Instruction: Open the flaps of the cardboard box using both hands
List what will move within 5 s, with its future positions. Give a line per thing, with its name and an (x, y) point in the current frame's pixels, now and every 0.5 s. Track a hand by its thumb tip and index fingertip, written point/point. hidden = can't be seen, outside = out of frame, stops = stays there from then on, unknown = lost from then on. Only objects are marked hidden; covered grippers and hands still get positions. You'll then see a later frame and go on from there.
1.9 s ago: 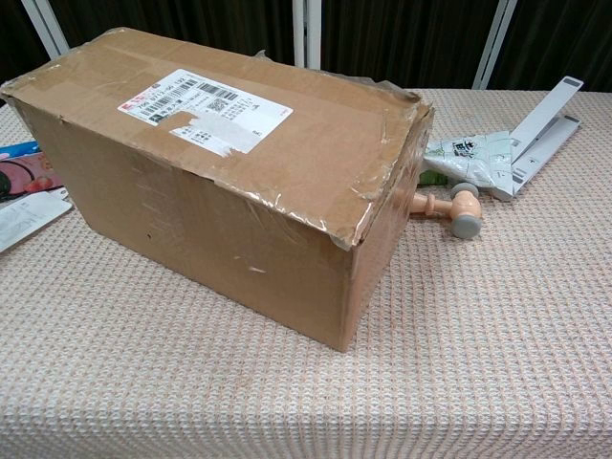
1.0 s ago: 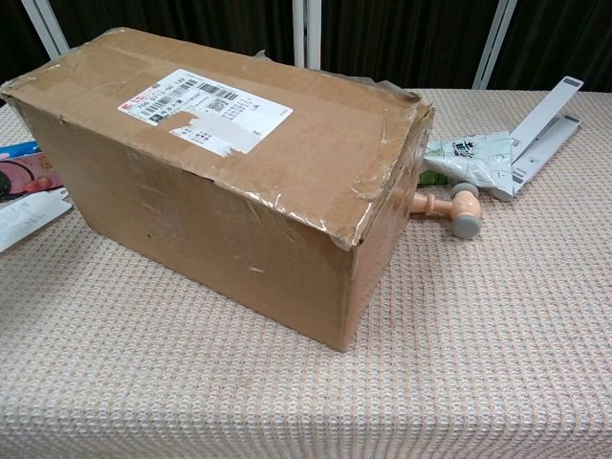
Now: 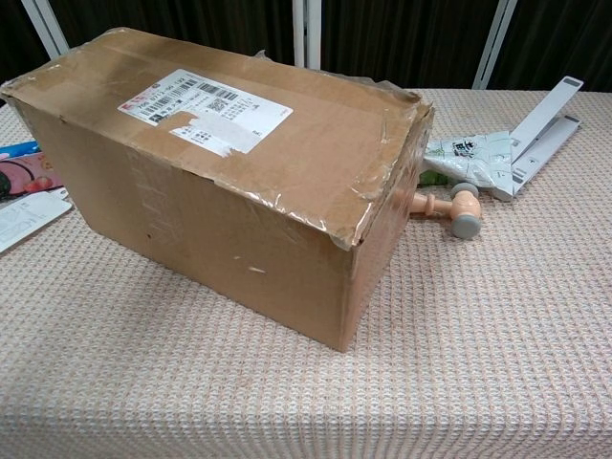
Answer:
brown cardboard box: (228, 176) (227, 175) (224, 171) (221, 162) (220, 168) (223, 184) (224, 187) (224, 187) (224, 187) (222, 183) (226, 172)
right robot hand: outside outside outside outside outside outside (557, 149)/(488, 0) (412, 185)/(309, 15) (369, 183)/(270, 31) (349, 118)/(264, 5) (385, 52)/(320, 0)

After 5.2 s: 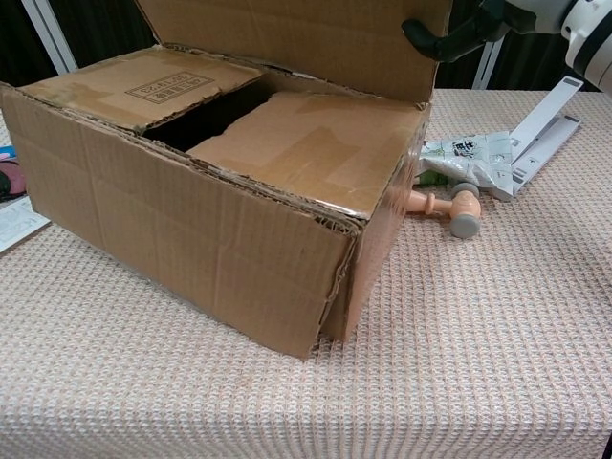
brown cardboard box: (228, 167) (229, 167) (224, 181) (224, 181) (224, 181) (224, 181) (224, 181) (224, 181) (224, 181) (227, 181) (238, 185)
right robot hand: (405, 26)/(349, 0) (455, 0)/(411, 0) outside outside (316, 52)/(259, 53) (275, 112)/(220, 107) (250, 130)/(190, 114) (242, 129)/(193, 127) (243, 135)/(212, 150) (241, 130)/(227, 155) (235, 78)/(236, 112)

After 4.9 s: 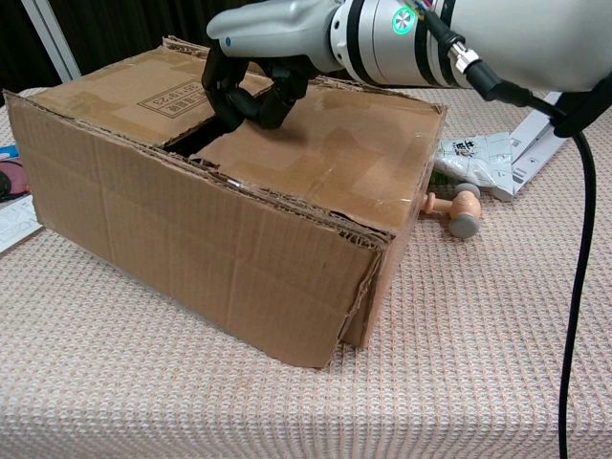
brown cardboard box: (237, 186) (239, 182) (245, 178) (245, 182) (255, 180) (252, 191) (252, 191) (252, 191) (250, 190) (238, 187) (234, 182)
left robot hand: outside outside outside outside outside outside (113, 50)/(163, 0) (280, 120)/(331, 0) (243, 142)/(305, 19) (199, 134)/(269, 11) outside
right robot hand: (233, 94)/(235, 126) (240, 16)/(237, 57) outside outside outside outside outside outside outside outside outside

